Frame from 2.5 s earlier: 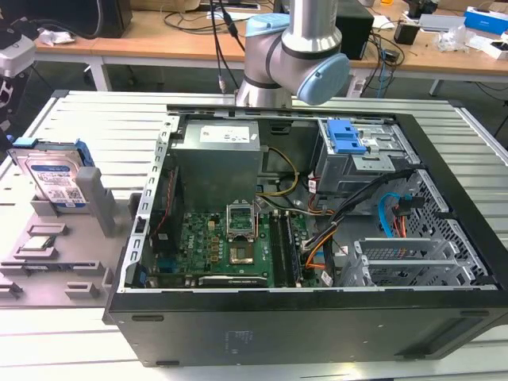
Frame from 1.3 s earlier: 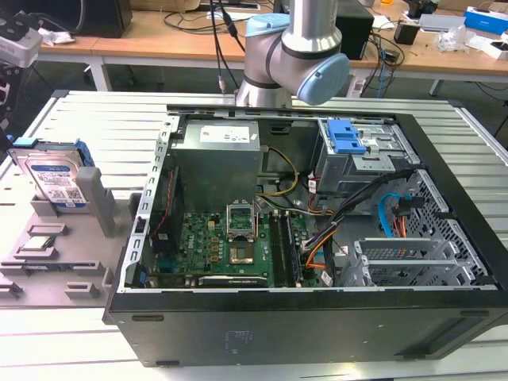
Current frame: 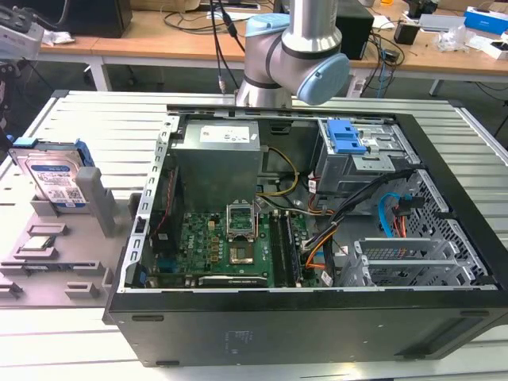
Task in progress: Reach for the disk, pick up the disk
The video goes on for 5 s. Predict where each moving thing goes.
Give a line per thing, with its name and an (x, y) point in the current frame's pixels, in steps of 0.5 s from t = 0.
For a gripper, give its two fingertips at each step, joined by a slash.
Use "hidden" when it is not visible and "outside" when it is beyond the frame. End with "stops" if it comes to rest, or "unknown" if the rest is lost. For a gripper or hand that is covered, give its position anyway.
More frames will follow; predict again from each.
black robot gripper: (0, 160)/(9, 147) (0, 160)/(9, 146) (0, 159)/(8, 144) (0, 159)/(8, 143) (0, 157)/(9, 140) (0, 156)/(10, 137) (0, 155)/(11, 134) (0, 151)/(15, 129) (0, 145)/(20, 123) (0, 141)/(24, 118) (4, 142)/(28, 119)

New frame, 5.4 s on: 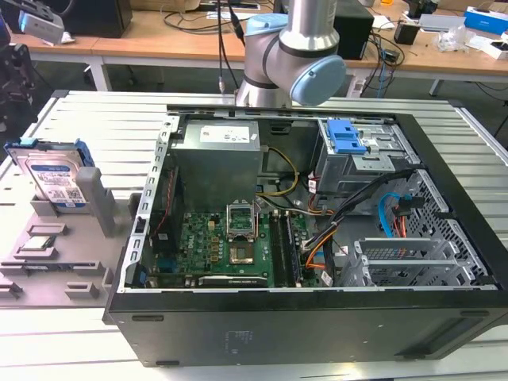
black robot gripper: (8, 144)/(31, 121) (10, 146)/(32, 124) (13, 148)/(34, 126) (15, 150)/(35, 129) (18, 152)/(37, 132) (20, 155)/(38, 134) (22, 158)/(39, 137) (24, 161)/(41, 140) (28, 166)/(43, 144) (31, 169)/(44, 148) (32, 170)/(43, 152)

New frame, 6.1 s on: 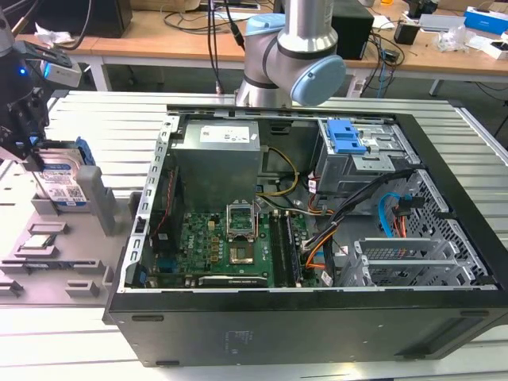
hard disk in blue caddy: (59, 176) (59, 176) (59, 175) (59, 175) (58, 173) (57, 170) (55, 166) (54, 162) (52, 157) (50, 152) (48, 146)
black robot gripper: (37, 171)/(41, 159) (36, 170)/(41, 158) (36, 170)/(41, 158) (36, 169)/(41, 157) (35, 167)/(40, 156) (33, 164)/(38, 152) (31, 160)/(36, 148) (28, 155)/(34, 143) (26, 149)/(31, 137) (23, 143)/(28, 131) (19, 136)/(25, 124)

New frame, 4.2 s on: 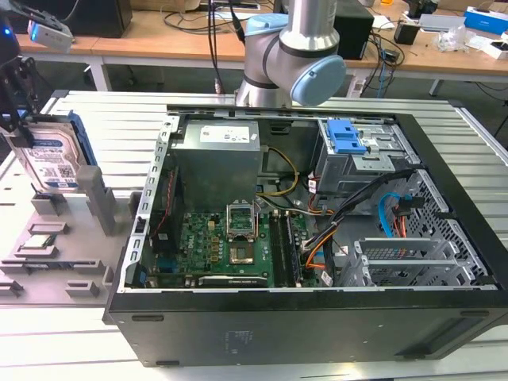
hard disk in blue caddy: (51, 156) (49, 150) (47, 143) (44, 138) (42, 132) (40, 126) (38, 119) (36, 112) (34, 105) (31, 98) (29, 93)
black robot gripper: (25, 147)/(30, 135) (21, 140)/(27, 128) (18, 133)/(23, 122) (15, 127)/(20, 115) (12, 121)/(18, 109) (9, 114)/(15, 102) (5, 107)/(12, 95) (2, 100)/(8, 88) (0, 92)/(5, 80) (0, 84)/(2, 72) (0, 80)/(0, 68)

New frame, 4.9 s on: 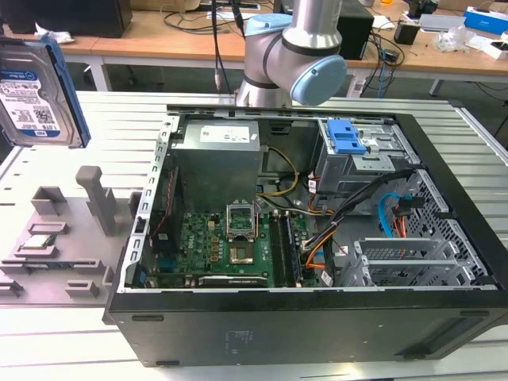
hard disk in blue caddy: (30, 94) (27, 85) (23, 77) (20, 68) (16, 60) (13, 53) (12, 47) (11, 46) (22, 46) (41, 46) (63, 47)
black robot gripper: (0, 80)/(0, 68) outside outside outside outside outside outside outside outside outside (21, 29)/(27, 18)

